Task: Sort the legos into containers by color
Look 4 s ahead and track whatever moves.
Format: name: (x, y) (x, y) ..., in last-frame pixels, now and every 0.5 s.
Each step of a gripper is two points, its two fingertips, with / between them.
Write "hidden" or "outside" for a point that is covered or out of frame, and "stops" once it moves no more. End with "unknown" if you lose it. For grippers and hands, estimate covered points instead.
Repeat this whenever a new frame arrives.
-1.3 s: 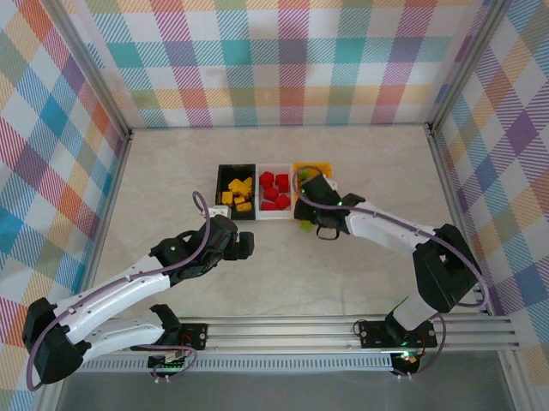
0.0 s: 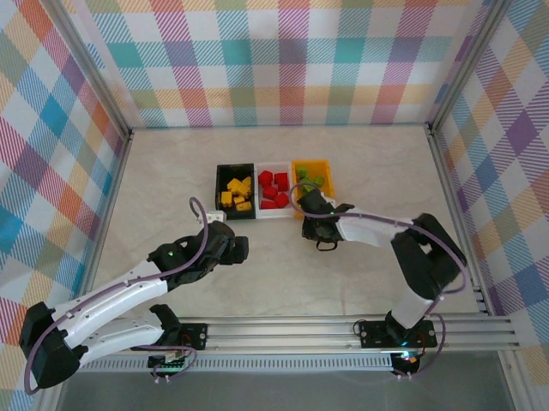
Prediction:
robot's left gripper: (208, 241)/(241, 242) (203, 239)/(236, 239) (194, 218)/(229, 216) (151, 198)/(181, 187) (167, 206)/(197, 201) stops
robot's right gripper: (309, 230)/(319, 232) (300, 188)/(317, 191) (302, 177)/(328, 181) (314, 194)/(343, 200) (320, 195)/(349, 197) (339, 183)/(371, 182) (375, 205)/(405, 209) (368, 198)/(396, 201) (368, 198)/(396, 201)

